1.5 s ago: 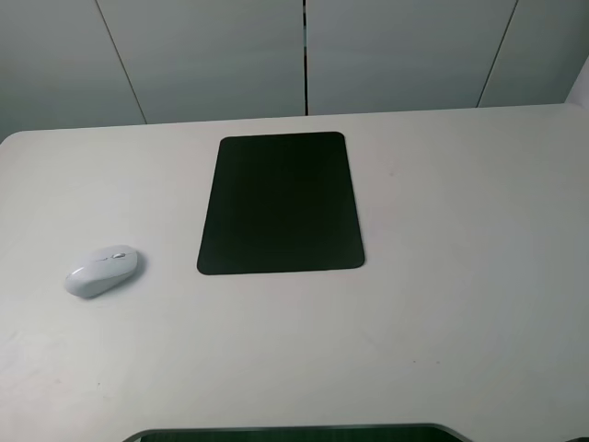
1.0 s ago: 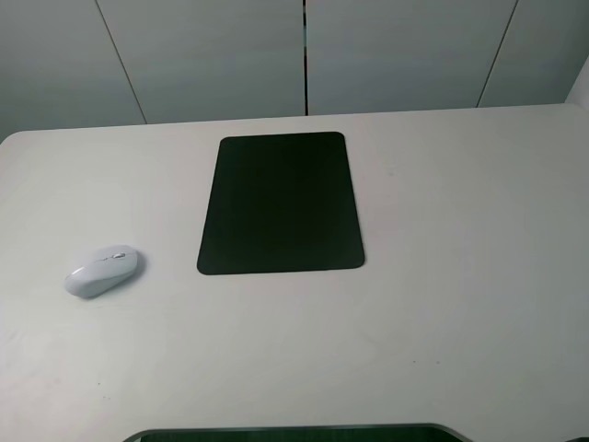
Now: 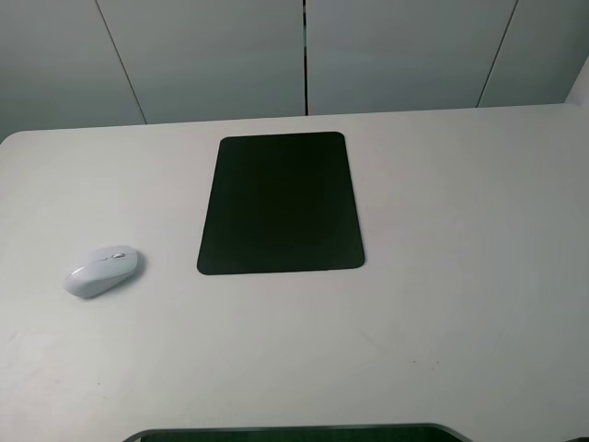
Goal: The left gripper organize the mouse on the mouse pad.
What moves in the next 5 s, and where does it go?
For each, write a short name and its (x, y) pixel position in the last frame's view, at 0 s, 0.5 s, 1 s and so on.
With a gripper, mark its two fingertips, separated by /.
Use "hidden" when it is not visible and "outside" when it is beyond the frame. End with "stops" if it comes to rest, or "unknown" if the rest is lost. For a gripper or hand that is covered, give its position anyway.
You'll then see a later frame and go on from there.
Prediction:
left gripper: outside outside outside outside outside (82, 276)/(60, 238) (100, 289)/(79, 250) (109, 295)/(88, 255) (112, 299)/(93, 261) (110, 297)/(94, 265) (109, 296)/(94, 266)

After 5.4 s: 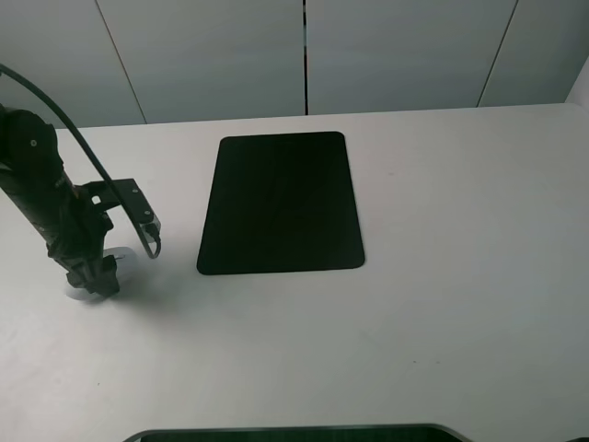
white computer mouse: (101, 274) (129, 221) (193, 201) (264, 190) (267, 192) (270, 194) stops
left gripper: (114, 294)/(91, 267) (154, 229)/(110, 219) (218, 203)/(173, 201) (286, 188)/(244, 192) (291, 190)/(245, 197) (296, 192)/(247, 202) (294, 180)/(237, 189) (271, 159)/(212, 165) (196, 185)/(136, 186) (78, 192)/(36, 191) outside

